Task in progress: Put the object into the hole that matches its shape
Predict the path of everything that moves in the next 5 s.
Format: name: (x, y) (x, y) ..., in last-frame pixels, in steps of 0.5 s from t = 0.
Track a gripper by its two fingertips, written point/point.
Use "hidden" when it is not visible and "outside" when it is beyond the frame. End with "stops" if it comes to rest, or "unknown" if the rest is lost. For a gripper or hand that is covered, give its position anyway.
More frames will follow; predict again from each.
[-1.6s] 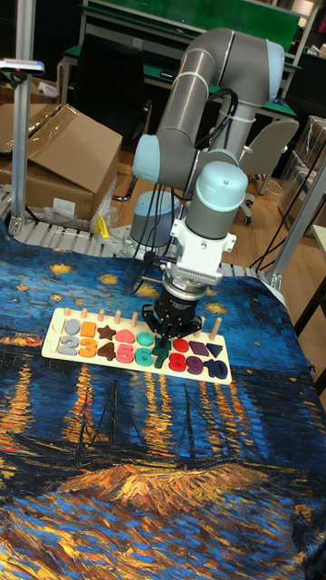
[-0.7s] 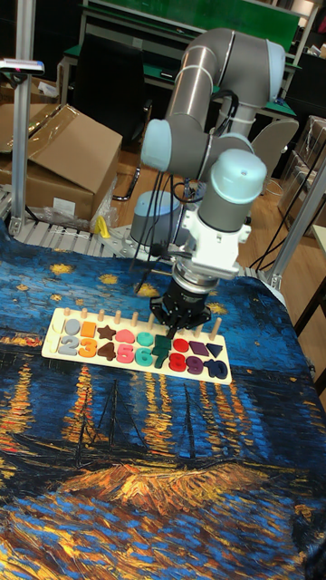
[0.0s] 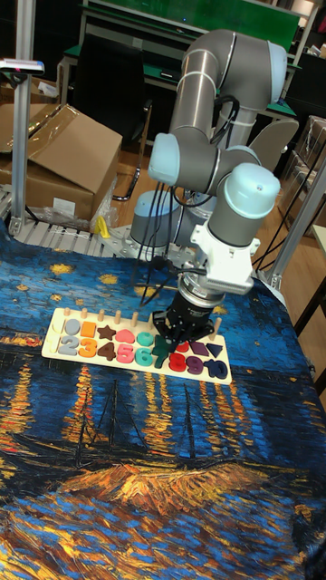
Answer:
black two-finger gripper: (168, 352)/(172, 353) (163, 357)/(166, 358) (157, 361)/(161, 363) (154, 365)/(157, 366) (153, 365)/(156, 366) (152, 366)/(156, 367) (152, 364)/(156, 365) (152, 361)/(156, 362) (155, 359)/(158, 360) (158, 356)/(162, 357) (156, 361)/(159, 362)

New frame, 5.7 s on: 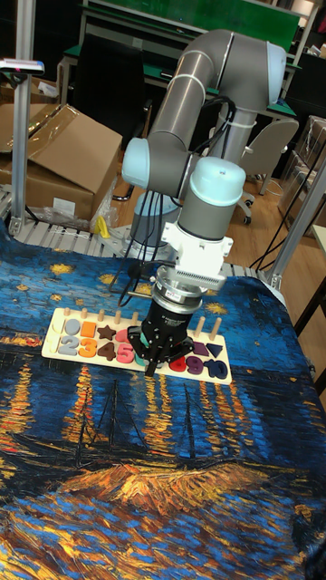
black two-finger gripper: (147, 376)/(151, 377) (149, 373)/(153, 374) (151, 371)/(155, 372) (148, 380)/(152, 381) (145, 389)/(149, 390) (143, 391)/(147, 392) (144, 390)/(148, 391) (149, 383)/(153, 384) (156, 375)/(161, 376) (165, 365)/(169, 366) (173, 355)/(177, 355)

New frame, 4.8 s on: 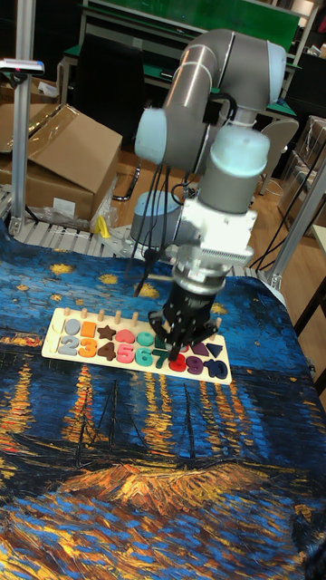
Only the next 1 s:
black two-finger gripper: (170, 360)/(174, 361) (178, 347)/(182, 348) (185, 336)/(189, 337)

